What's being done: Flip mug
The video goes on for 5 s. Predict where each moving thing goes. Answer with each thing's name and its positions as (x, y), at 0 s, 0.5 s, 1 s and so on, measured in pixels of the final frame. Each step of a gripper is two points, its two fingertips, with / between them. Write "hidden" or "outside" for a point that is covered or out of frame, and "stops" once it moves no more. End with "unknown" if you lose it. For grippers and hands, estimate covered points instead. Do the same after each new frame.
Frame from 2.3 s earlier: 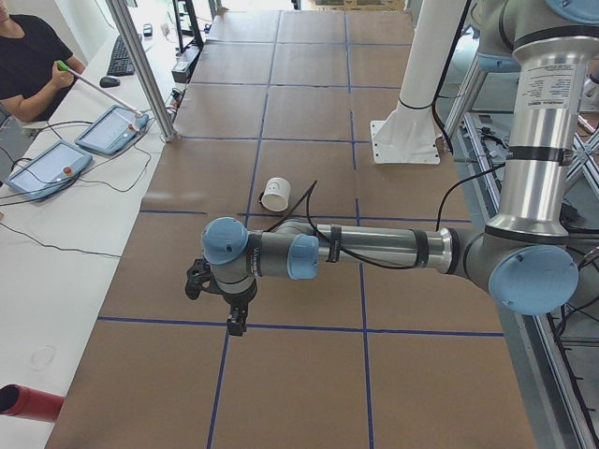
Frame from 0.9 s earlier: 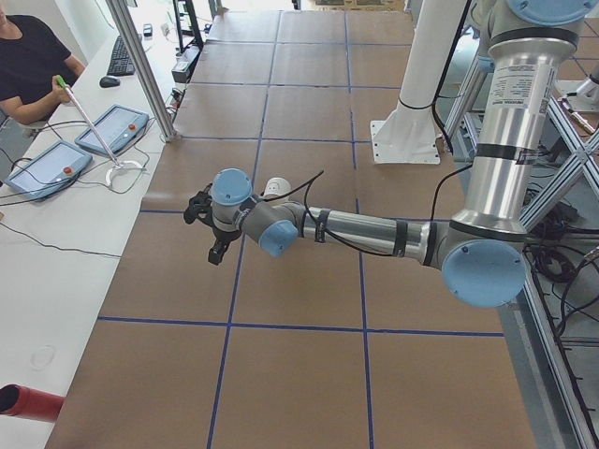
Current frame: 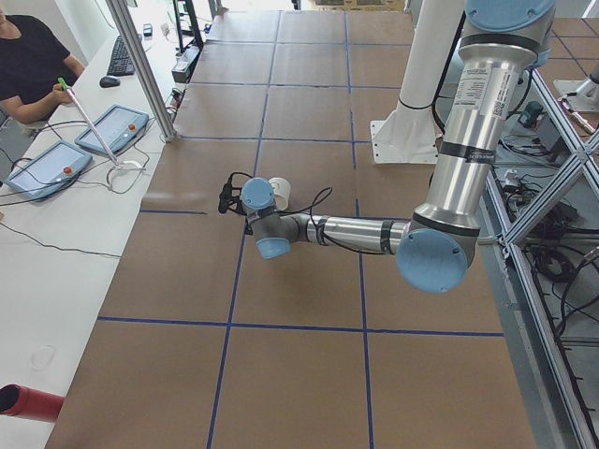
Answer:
white mug with black handle: (275, 195) (275, 195) (275, 195) (275, 195) (275, 195) (276, 190) (277, 183) (279, 175) (282, 159) (278, 141) (272, 122)
robot's left gripper: (250, 225)/(256, 200) (256, 219)/(254, 194) (262, 213)/(258, 188) (268, 207)/(265, 183) (273, 203)/(271, 179) (275, 200)/(273, 177) (274, 193)/(273, 178) (276, 173)/(275, 170) (284, 150)/(284, 149) (276, 126)/(275, 125) (266, 108)/(266, 107)

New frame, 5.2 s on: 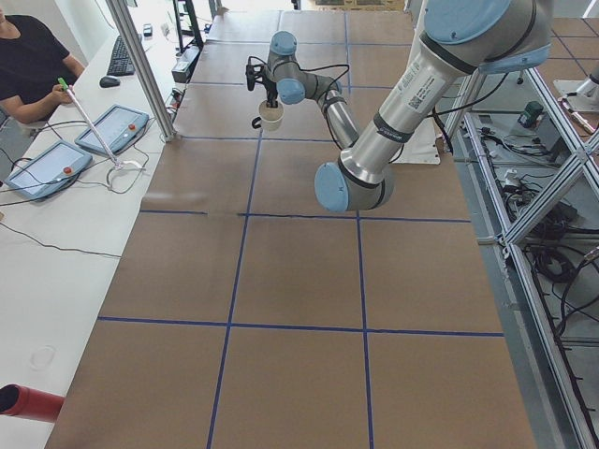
white mug with black handle: (271, 116) (274, 121) (277, 126) (279, 129) (282, 132) stops
robot's left gripper: (268, 107)/(268, 106) (275, 113)/(275, 112) (279, 120)/(279, 119) (284, 125)/(284, 125) (286, 127)/(287, 123) (286, 126)/(291, 114) (278, 113)/(283, 100) (265, 110)/(273, 96) (237, 135)/(249, 121) (211, 194)/(227, 177) (214, 267)/(230, 243)

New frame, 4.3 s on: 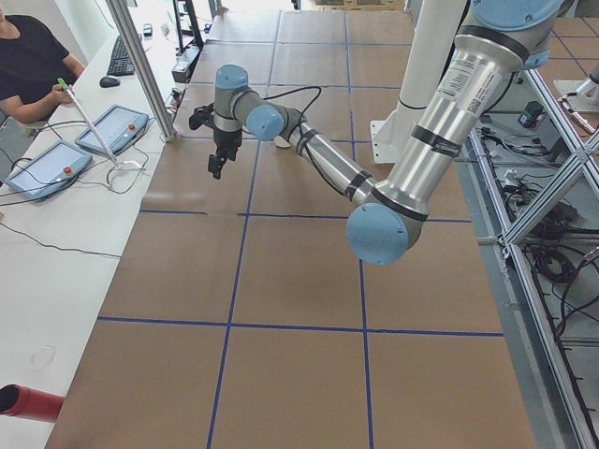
robot's left gripper: (219, 171)/(234, 155) (206, 244)/(224, 223) (225, 305)/(239, 275) (233, 331)/(246, 299) (240, 331)/(251, 298) (242, 323)/(253, 290) stops

